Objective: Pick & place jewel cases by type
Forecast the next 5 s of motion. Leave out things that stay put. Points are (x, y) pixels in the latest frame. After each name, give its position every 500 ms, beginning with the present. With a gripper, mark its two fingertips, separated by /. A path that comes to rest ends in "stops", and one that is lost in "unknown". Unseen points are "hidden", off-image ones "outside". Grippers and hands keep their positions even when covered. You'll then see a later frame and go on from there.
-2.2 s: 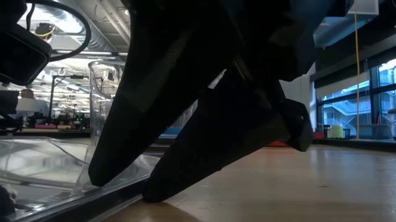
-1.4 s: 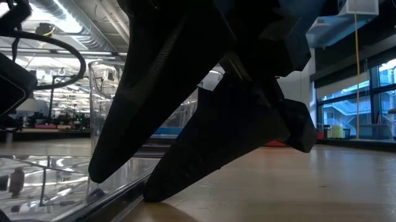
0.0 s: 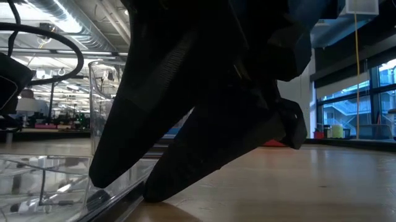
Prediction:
black jewel case with clear cover: (54, 183) (55, 156) (66, 117) (75, 97) (79, 95) (82, 92) stops
robot's left gripper: outside outside outside outside outside (104, 15)/outside (118, 32)/outside (110, 28)/outside (94, 44)/(95, 2) outside outside
robot's right gripper: (110, 194)/(146, 203) (116, 197)/(149, 204) (120, 191)/(151, 198) (117, 194)/(149, 200) stops

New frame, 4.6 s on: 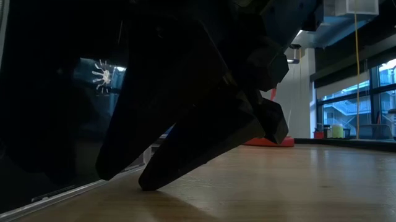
black jewel case with clear cover: (84, 91) (84, 91) (84, 91) (84, 91) (84, 91) (81, 92) (84, 91) (108, 70) (147, 26) hidden hidden
robot's right gripper: (119, 197)/(152, 203) (118, 196)/(150, 202) (118, 197)/(149, 202) (118, 197)/(149, 202) (119, 197)/(149, 202) (119, 198)/(149, 202) (119, 198)/(149, 202) (119, 196)/(149, 200) (215, 116)/(228, 117) (231, 94)/(243, 97) (231, 35)/(243, 43)

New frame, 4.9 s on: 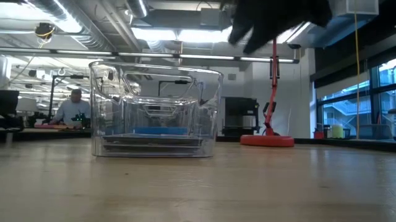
robot's right gripper: (234, 50)/(246, 58) (234, 25)/(247, 34) outside/(241, 4) outside outside outside outside outside outside/(225, 6) outside outside

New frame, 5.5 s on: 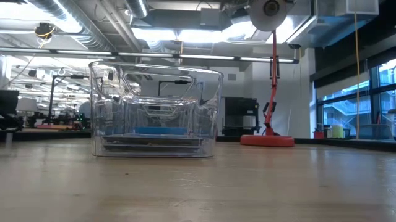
black jewel case with clear cover: hidden hidden hidden hidden hidden hidden hidden hidden (176, 31) (172, 70) (159, 100)
robot's right gripper: outside outside outside outside outside outside outside outside (183, 1)/(184, 3) (186, 52)/(188, 55) (172, 78)/(174, 81)

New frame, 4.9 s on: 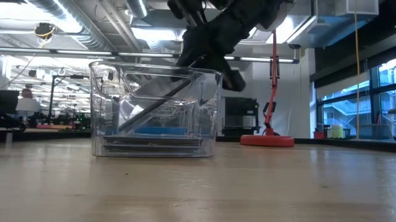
black jewel case with clear cover: (159, 99) (160, 105) (167, 120) (172, 133) stops
clear plastic bin: (155, 110) (155, 110) (163, 110) (170, 111) stops
robot's left gripper: outside outside outside outside outside outside outside outside outside (100, 16)/outside (103, 30)/(93, 10)
robot's right gripper: (172, 79)/(173, 80) (174, 80)/(181, 89) (183, 89)/(198, 104) (191, 51)/(203, 68) outside outside outside outside outside/(306, 11) (324, 3)/(309, 23) (321, 9)/(307, 27)

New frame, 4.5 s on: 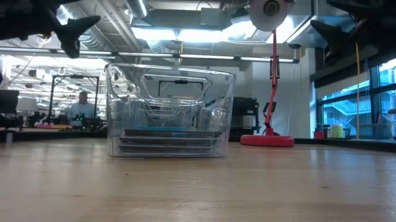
robot's left gripper: (100, 16)/outside (103, 30)/(93, 10) (105, 40)/(97, 21) stops
robot's right gripper: (324, 3)/(309, 23) (321, 9)/(307, 27) (319, 20)/(306, 36) (314, 48)/(303, 58) (310, 55)/(301, 63) stops

